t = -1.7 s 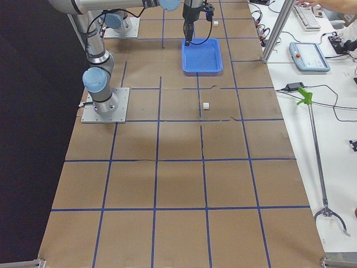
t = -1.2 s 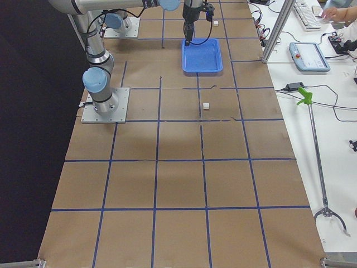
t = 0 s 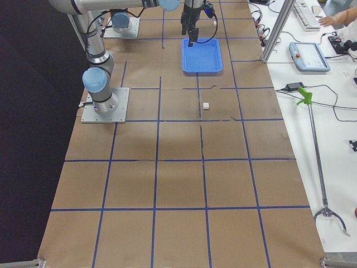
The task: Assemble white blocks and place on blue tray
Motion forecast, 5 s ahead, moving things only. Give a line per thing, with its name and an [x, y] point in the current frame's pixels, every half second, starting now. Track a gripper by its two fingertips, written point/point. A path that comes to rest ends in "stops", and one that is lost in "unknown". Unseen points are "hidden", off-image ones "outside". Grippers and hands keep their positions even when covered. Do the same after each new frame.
white block: [216, 23] hidden hidden [216, 23] [216, 23] [217, 21] [217, 19] [215, 23] [213, 29] [210, 35] [205, 42]
robot's left gripper: outside outside/[206, 6] [212, 12]/[212, 17] [214, 19]/[214, 25] [214, 23]/[214, 27] [215, 24]/[215, 27] [216, 21]/[215, 23] [217, 24]/[215, 27] [214, 27]/[211, 29] [211, 34]/[207, 36] [204, 44]/[200, 45]
robot's right gripper: [184, 36]/[190, 47] [186, 45]/[199, 54] [191, 62]/[208, 66] [194, 87]/[210, 88] [199, 101]/[214, 101] [198, 105]/[213, 105] [197, 107]/[212, 107] [199, 105]/[211, 105] [202, 105]/[209, 105] [204, 105]/[210, 104] [207, 98]/[213, 98]

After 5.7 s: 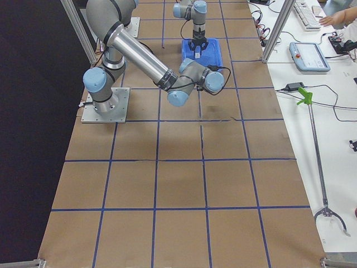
robot's left gripper: [200, 56]/[194, 56] [204, 48]/[192, 49] [197, 24]/[184, 24] [188, 5]/[176, 6] outside outside outside stops
robot's right gripper: [205, 89]/[211, 88] [203, 85]/[209, 85] [203, 74]/[208, 74] [201, 61]/[207, 60] [199, 56]/[204, 56] [197, 59]/[202, 58] stops

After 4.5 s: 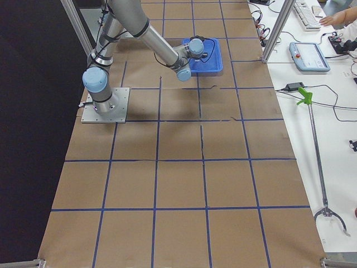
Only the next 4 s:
robot's right gripper: [195, 58]/[200, 58] [195, 58]/[199, 58] [195, 58]/[200, 58] [194, 57]/[201, 57] [193, 56]/[205, 58] [193, 56]/[206, 60] [192, 57]/[201, 66] [188, 49]/[192, 60] [185, 36]/[186, 47]

